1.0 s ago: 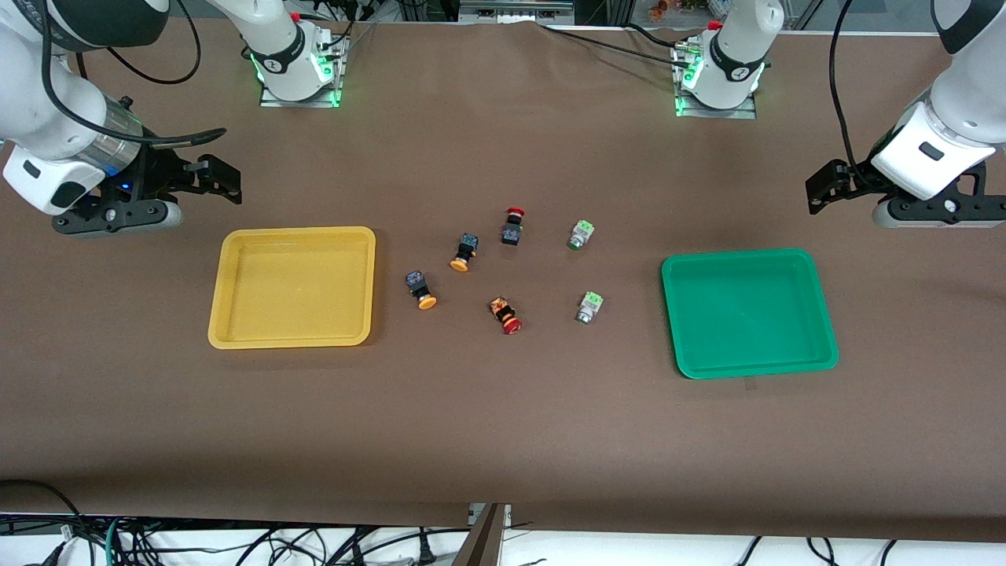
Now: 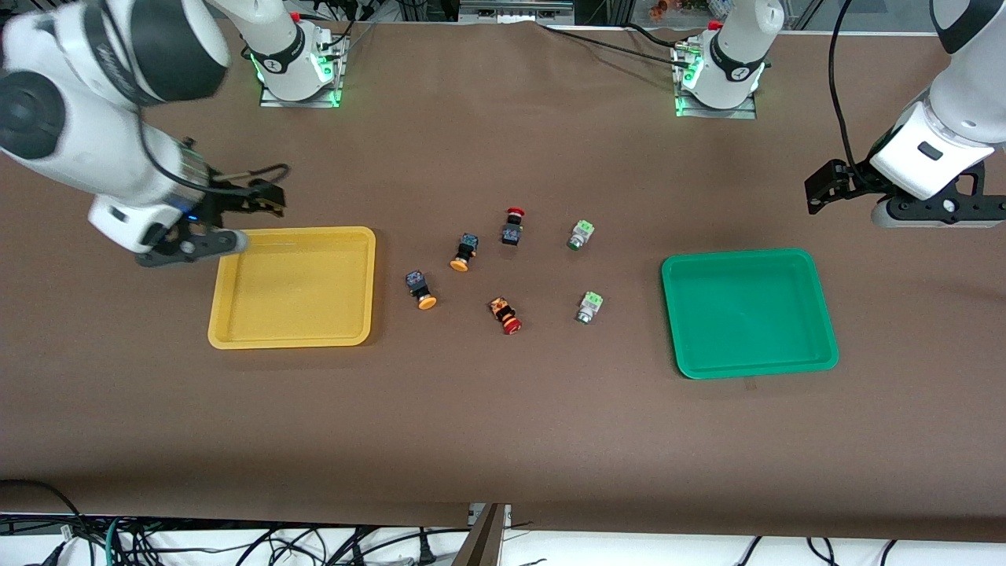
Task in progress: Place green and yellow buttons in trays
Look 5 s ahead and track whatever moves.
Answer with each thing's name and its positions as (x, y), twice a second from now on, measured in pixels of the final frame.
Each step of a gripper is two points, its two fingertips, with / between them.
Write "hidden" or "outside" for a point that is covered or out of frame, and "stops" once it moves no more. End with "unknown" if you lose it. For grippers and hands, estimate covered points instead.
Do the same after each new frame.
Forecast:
yellow push button: (420, 289) hidden hidden hidden hidden hidden hidden (299, 289) hidden (299, 289) (299, 289)
robot's left gripper: (811, 208)/(875, 208) (810, 208)/(874, 208) (806, 205)/(870, 206) (806, 203)/(870, 204) (806, 203)/(870, 204) (806, 203)/(870, 203) (806, 202)/(870, 203) (742, 212)/(800, 219) (618, 289)/(663, 305) (567, 296)/(604, 314) (578, 302)/(597, 311)
robot's right gripper: (225, 224)/(279, 213) (350, 268)/(395, 257) (399, 283)/(439, 272) (407, 288)/(432, 281) (402, 283)/(420, 279) (320, 288)/(339, 282) (282, 281)/(301, 276) (279, 282)/(302, 276) (316, 270)/(341, 268) (382, 247)/(406, 250) (440, 238)/(463, 246)

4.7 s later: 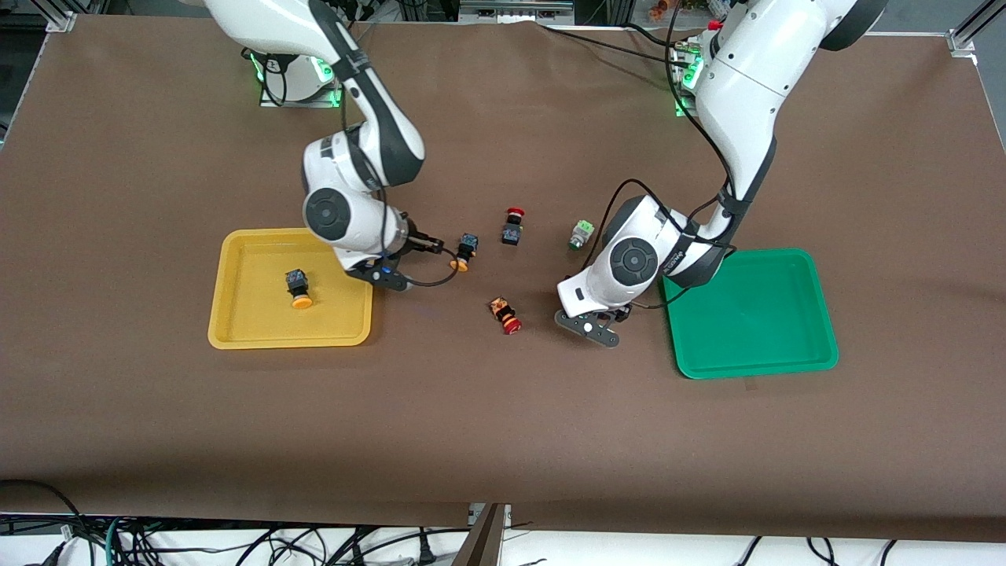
yellow push button: (464, 253) (464, 253) (464, 253) (462, 254) (383, 268) (333, 286) stops
green push button: (582, 234) (582, 234) (582, 234) (582, 234) (582, 234) hidden hidden hidden hidden hidden (711, 303)
robot's left gripper: (568, 298)/(602, 314) (593, 299)/(610, 306) (706, 298)/(726, 305) (724, 302)/(752, 316) (651, 242)/(693, 258) (573, 226)/(611, 238) (564, 228)/(591, 237) (585, 231)/(602, 236) (717, 290)/(736, 298) (693, 299)/(726, 314) (767, 252)/(829, 266)
robot's right gripper: (412, 241)/(435, 247) (452, 238)/(474, 247) (461, 239)/(484, 249) (467, 240)/(482, 246) (386, 251)/(404, 254) (322, 269)/(340, 269) (324, 277)/(351, 277) (304, 272)/(345, 271) (254, 254)/(297, 249) (252, 242)/(302, 238) (181, 197)/(237, 191)

